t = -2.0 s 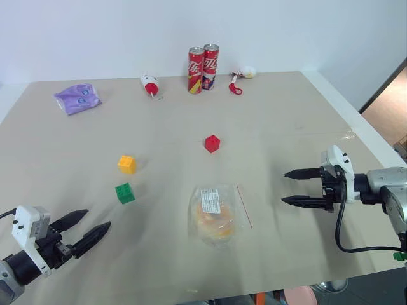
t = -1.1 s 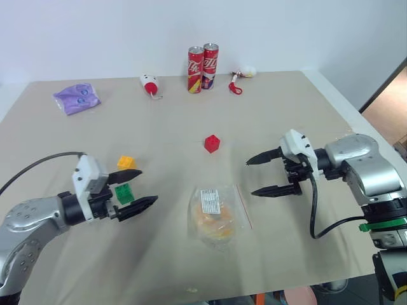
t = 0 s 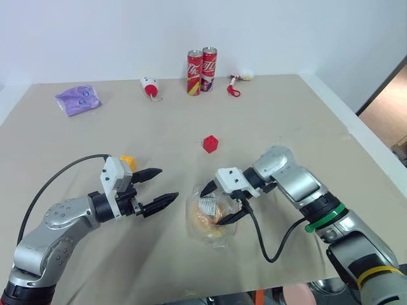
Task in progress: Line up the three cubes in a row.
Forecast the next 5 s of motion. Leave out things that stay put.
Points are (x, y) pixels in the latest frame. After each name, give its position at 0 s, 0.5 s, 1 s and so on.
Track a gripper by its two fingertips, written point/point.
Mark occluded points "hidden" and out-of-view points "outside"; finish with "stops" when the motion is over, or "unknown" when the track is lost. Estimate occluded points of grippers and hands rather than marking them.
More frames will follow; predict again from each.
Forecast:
bread bun in clear plastic bag: (212, 215) (207, 218) (259, 188) (303, 147) (316, 134) (321, 133) stops
left gripper: (163, 170)/(179, 193) (167, 171)/(183, 194) (178, 174)/(194, 197) (186, 173)/(200, 196) (189, 171)/(203, 194) (189, 169)/(203, 192) (173, 161)/(190, 181) (157, 159)/(178, 176) stops
right gripper: (200, 196)/(216, 224) (208, 202)/(212, 212) (261, 178)/(263, 185) (305, 141)/(306, 146) (321, 119)/(319, 124) (317, 81)/(301, 91) (257, 140)/(246, 152) (225, 157)/(216, 168) (230, 147)/(215, 164) (230, 145)/(212, 160) (225, 142)/(206, 155)

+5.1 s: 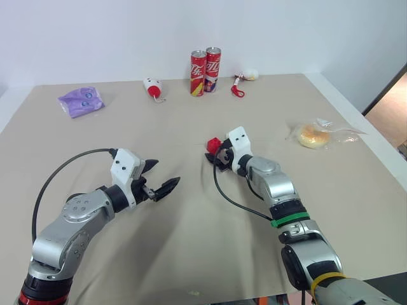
red cube: (214, 146) (218, 148) (232, 172) (227, 183) (225, 183) (224, 184) (223, 182) (223, 182) (219, 183) stops
left gripper: (159, 161)/(181, 177) (160, 161)/(180, 179) (164, 170)/(175, 198) (162, 168)/(173, 196) (159, 167)/(171, 195) (157, 166)/(169, 195) (157, 165)/(169, 194) (147, 164)/(162, 190) (109, 159)/(132, 178) (94, 184)/(116, 201) (107, 191)/(125, 208)
right gripper: (224, 141)/(205, 154) (223, 145)/(213, 154) (230, 168)/(229, 182) (227, 178)/(225, 193) (225, 178)/(224, 196) (224, 177)/(223, 198) (228, 171)/(231, 198) (246, 151)/(247, 176) (234, 111)/(230, 136) (205, 139)/(209, 169) (199, 154)/(209, 186)

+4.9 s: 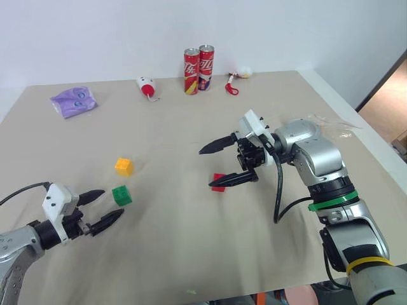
bread bun in clear plastic bag: (315, 130) (316, 130) (317, 131) (317, 131) (316, 131) (318, 131) (320, 132) (321, 132) stops
green cube: (122, 195) (123, 195) (123, 194) (123, 194) (123, 191) (140, 183) (175, 176) (181, 178) (185, 182) (188, 182) (189, 182)
left gripper: (105, 191)/(124, 209) (114, 188)/(131, 206) (119, 186)/(135, 204) (119, 186)/(133, 203) (119, 187)/(131, 198) (136, 182)/(146, 191) (172, 172)/(179, 184) (179, 173)/(183, 186) (183, 177)/(186, 189) (186, 178)/(189, 190) (187, 178)/(190, 189)
right gripper: (198, 153)/(208, 185) (203, 156)/(212, 188) (205, 156)/(215, 189) (206, 155)/(215, 187) (206, 154)/(214, 185) (210, 153)/(218, 185) (223, 155)/(230, 188) (229, 156)/(233, 189) stops

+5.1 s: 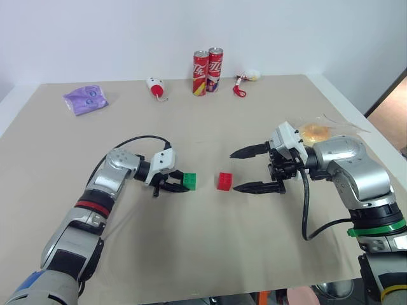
yellow cube: hidden hidden hidden hidden (130, 164) (129, 164) (130, 164) (130, 164) (130, 163) (135, 168) (140, 172)
left gripper: (187, 178)/(190, 189) (188, 177)/(191, 191) (188, 172)/(189, 195) (172, 161)/(174, 186) (144, 134)/(156, 158) (94, 132)/(126, 141) (97, 156)/(129, 164) (117, 157)/(142, 166) (123, 156)/(141, 161) (132, 161)/(147, 170) (141, 166)/(153, 178)
right gripper: (230, 157)/(233, 189) (240, 156)/(241, 184) (240, 155)/(241, 183) (238, 151)/(239, 179) (234, 148)/(235, 176) (225, 149)/(227, 179) (221, 153)/(223, 182) (224, 154)/(227, 184) (225, 152)/(227, 182) (223, 148)/(225, 178) (222, 144)/(223, 174)

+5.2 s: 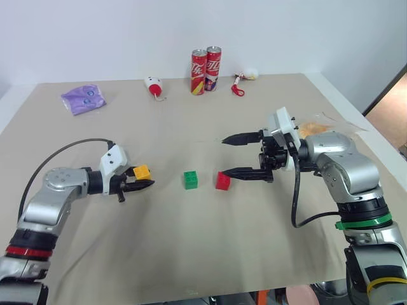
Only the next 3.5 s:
bread bun in clear plastic bag: (321, 131) (321, 130) (320, 130) (318, 130) (317, 130) (314, 128) (309, 126) (312, 129)
red cube: (223, 181) (223, 181) (222, 180) (221, 180) (220, 180) (217, 179) (213, 180) (215, 181)
green cube: (191, 180) (190, 180) (189, 180) (188, 180) (188, 180) (185, 179) (180, 181) (182, 181)
yellow cube: (142, 173) (158, 177) (164, 180) (162, 182) (160, 184) (157, 184) (152, 187) (153, 187)
left gripper: (145, 168)/(155, 182) (165, 175)/(170, 187) (174, 178)/(175, 190) (172, 180)/(173, 192) (170, 182)/(170, 193) (164, 176)/(166, 198) (132, 182)/(135, 206) (92, 162)/(114, 172)
right gripper: (221, 142)/(222, 172) (226, 141)/(225, 172) (230, 140)/(228, 171) (230, 140)/(228, 171) (230, 140)/(228, 171) (228, 138)/(227, 168) (224, 135)/(224, 167) (233, 134)/(222, 155)

